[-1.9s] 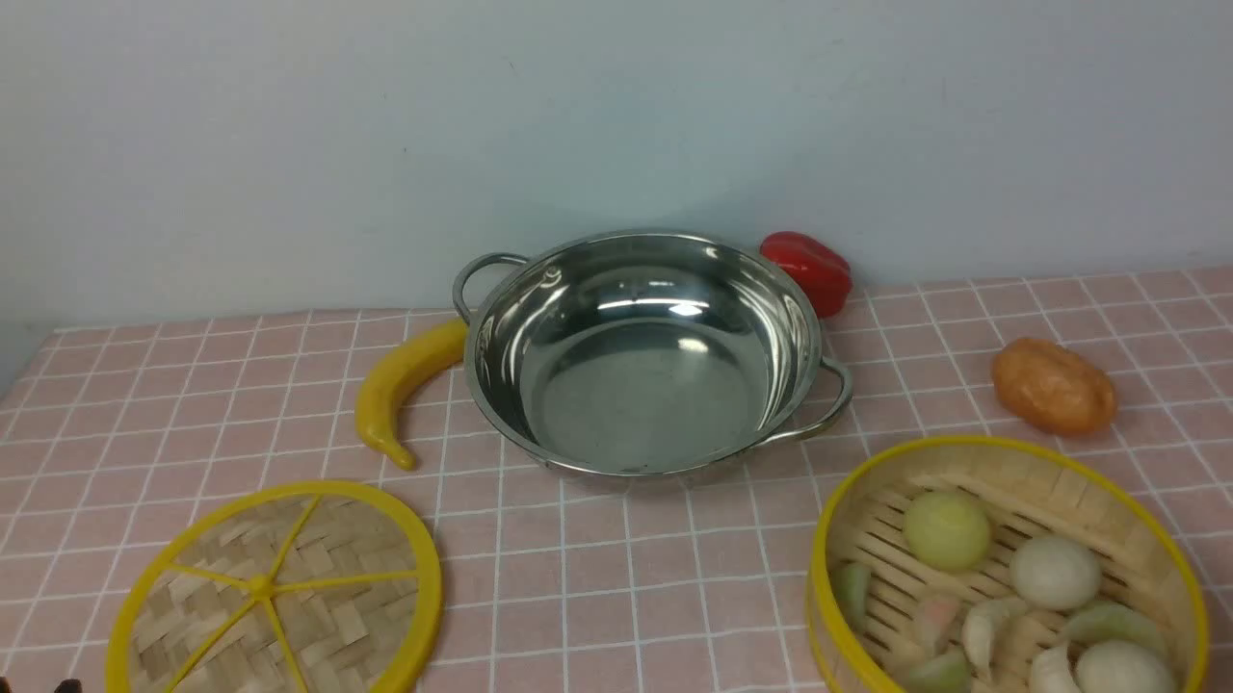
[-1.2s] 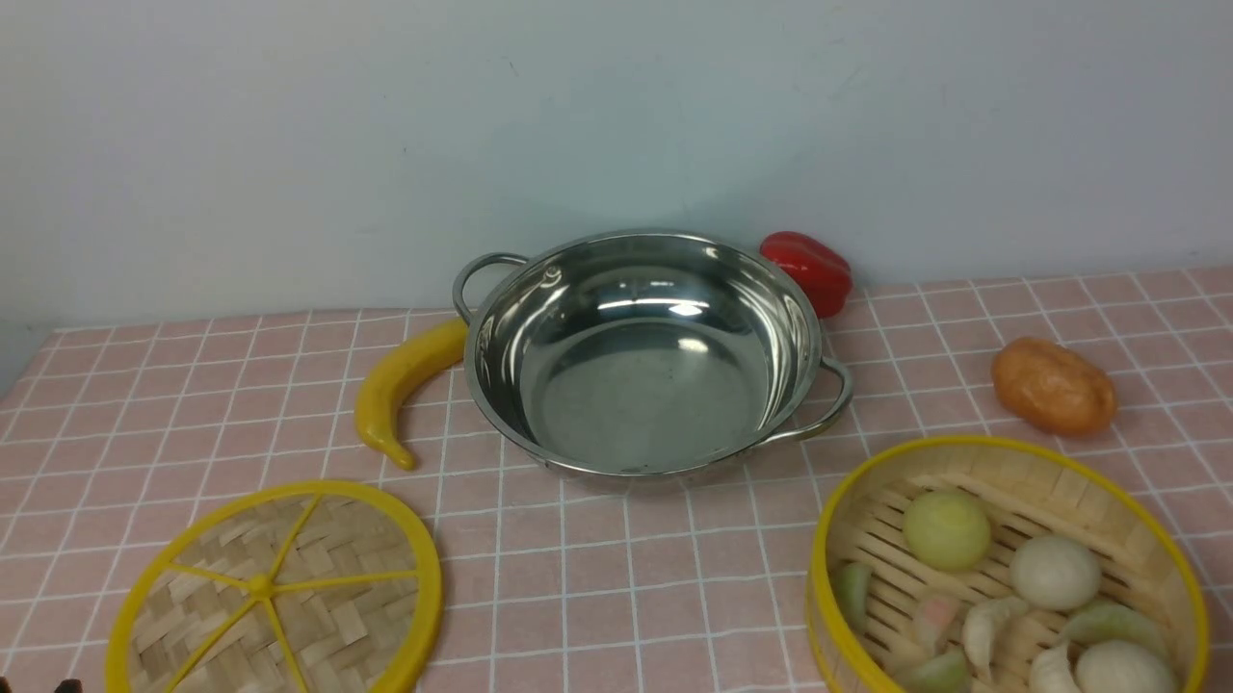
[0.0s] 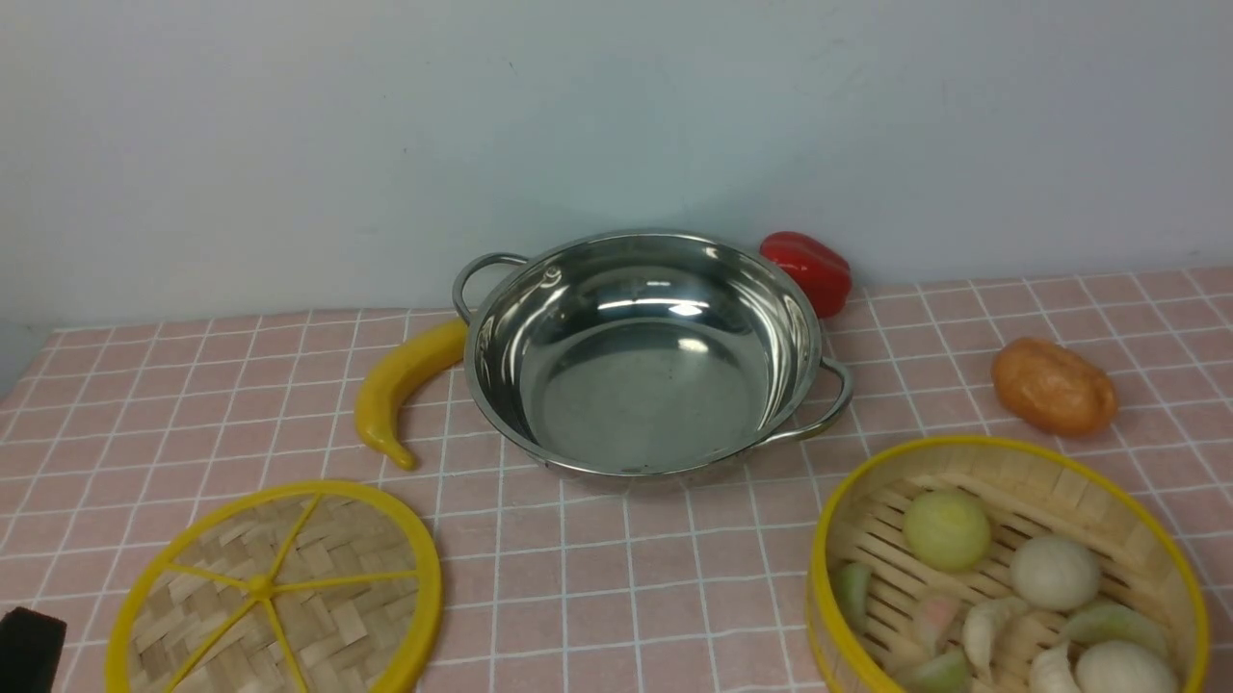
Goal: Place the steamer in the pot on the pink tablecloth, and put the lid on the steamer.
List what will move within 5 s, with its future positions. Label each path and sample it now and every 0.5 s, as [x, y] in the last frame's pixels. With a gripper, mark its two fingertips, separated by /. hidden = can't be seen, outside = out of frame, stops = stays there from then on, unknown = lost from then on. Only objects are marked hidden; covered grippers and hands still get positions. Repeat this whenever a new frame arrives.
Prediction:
yellow-rimmed bamboo steamer with buns and dumplings: [1008, 595] [1008, 595] [1008, 595] [1008, 595] [1008, 595] [1008, 595] [977, 409] [792, 223] [643, 298] [649, 343] [647, 347]
robot's left gripper: [26, 648]/[44, 624] outside outside [104, 571]/[158, 563] [127, 548]/[178, 540] [128, 537]/[178, 530] [128, 527]/[178, 520] [128, 525]/[178, 520] [128, 525]/[178, 521] [128, 525]/[178, 520] [156, 527]/[203, 522]
robot's right gripper: outside outside outside outside [1166, 535]/[1210, 533] [1128, 570]/[1163, 569] [1198, 510]/[1209, 509] [891, 173]/[900, 172] [761, 280]/[769, 279] [757, 325]/[765, 324] [733, 285]/[784, 280]

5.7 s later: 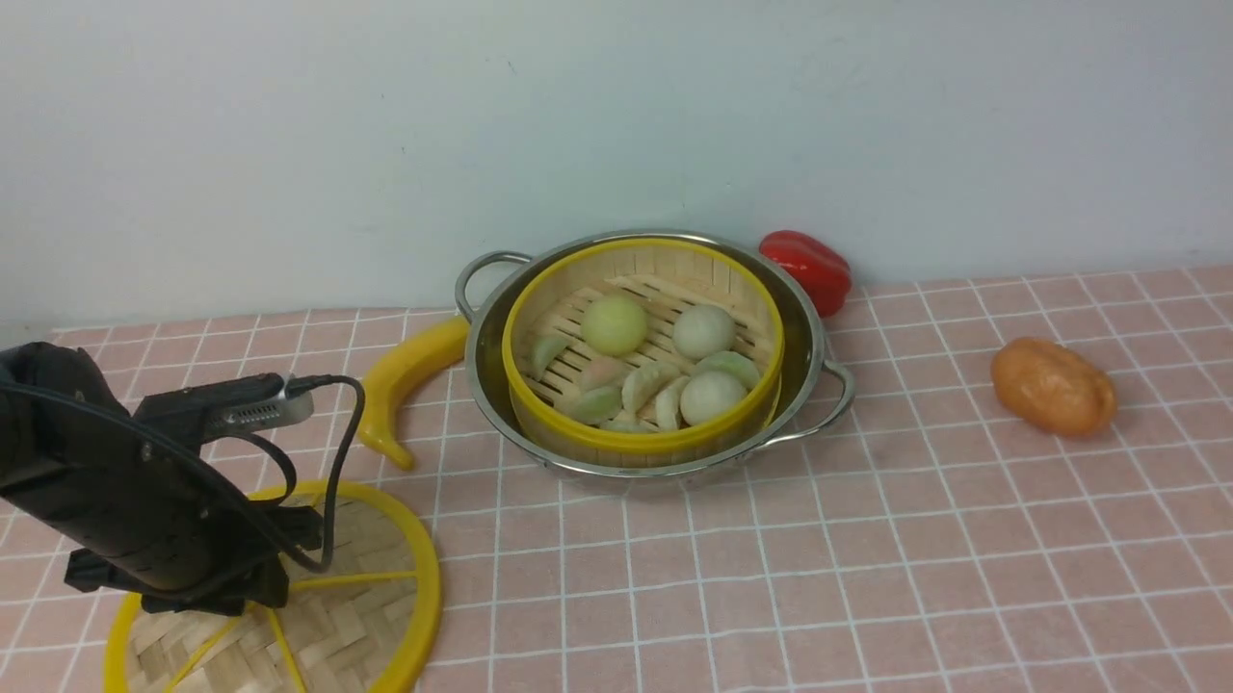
yellow-rimmed woven bamboo lid: [274, 608] [274, 608] [245, 360] [592, 261] [659, 194] [638, 206] [617, 316] [630, 299] [633, 300] [639, 312] [644, 297]
robot's left gripper: [249, 600]/[288, 593] [261, 599]/[282, 595] [209, 336]/[233, 338] [631, 225]/[650, 233] [638, 225]/[657, 232] [533, 101]/[556, 109] [591, 294]/[609, 303] [614, 267]/[631, 276] [613, 275]/[631, 285] [625, 269]/[642, 278] [630, 276]/[647, 284]

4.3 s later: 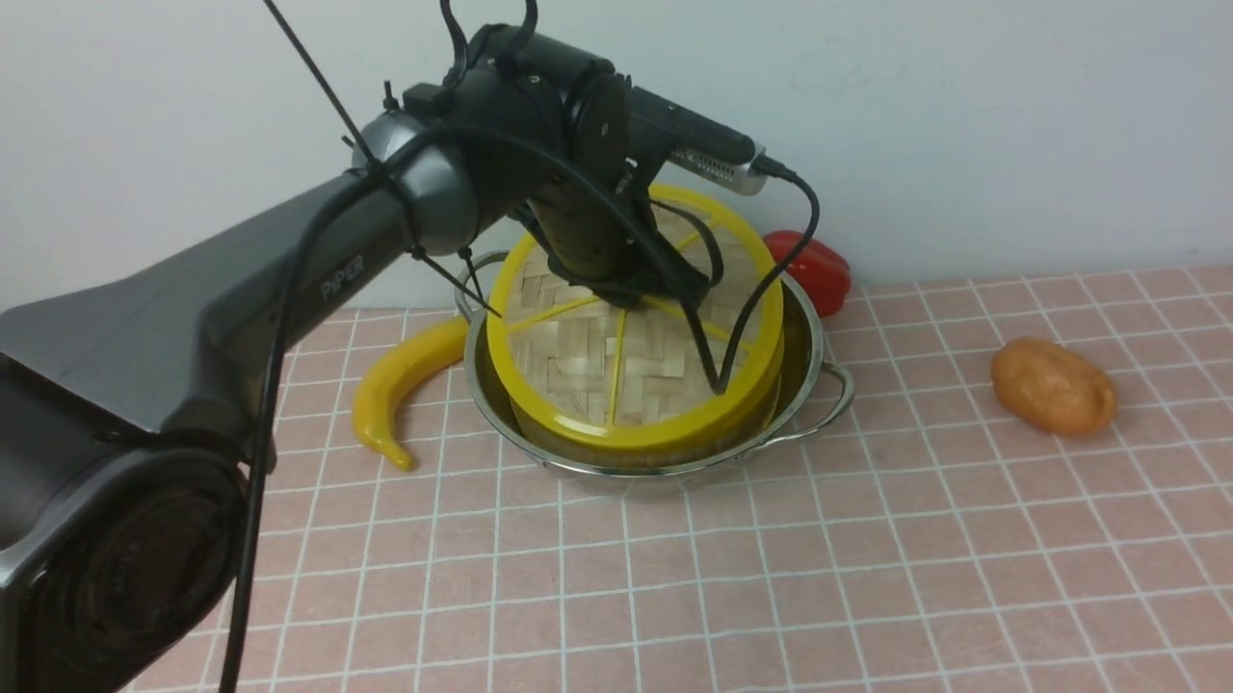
yellow-rimmed woven bamboo lid: [634, 318] [647, 304] [649, 288] [672, 279] [644, 298] [638, 314] [639, 323] [641, 329] stops
robot's left gripper: [618, 288]/[635, 297] [628, 279]/[645, 288] [618, 249]/[635, 258] [649, 239]/[668, 246] [621, 258]/[639, 267] [613, 297]/[630, 305] [623, 285]/[640, 294] [631, 289]/[647, 298] stops

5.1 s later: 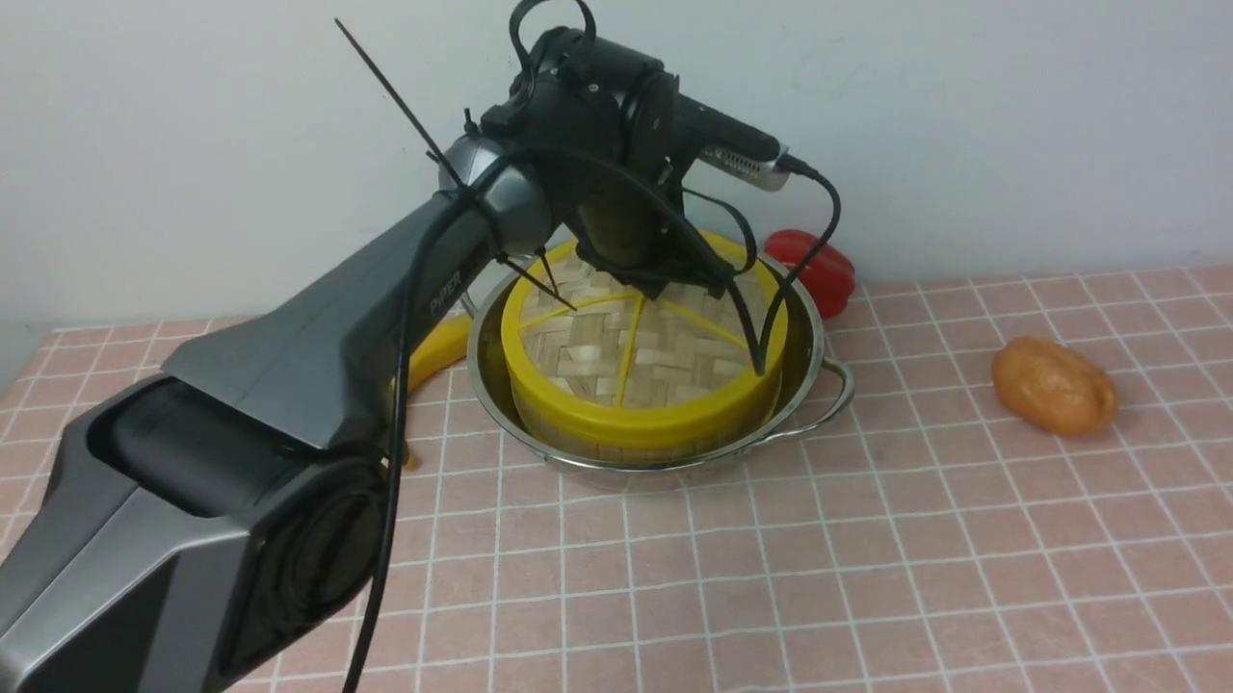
robot's left gripper: [634, 278]/[659, 292] outside [540, 29]/[544, 31] [408, 205]/[408, 205] [395, 215]/[398, 216] [113, 456]/[121, 459] [21, 680]/[35, 680] [17, 679]/[40, 679] stops

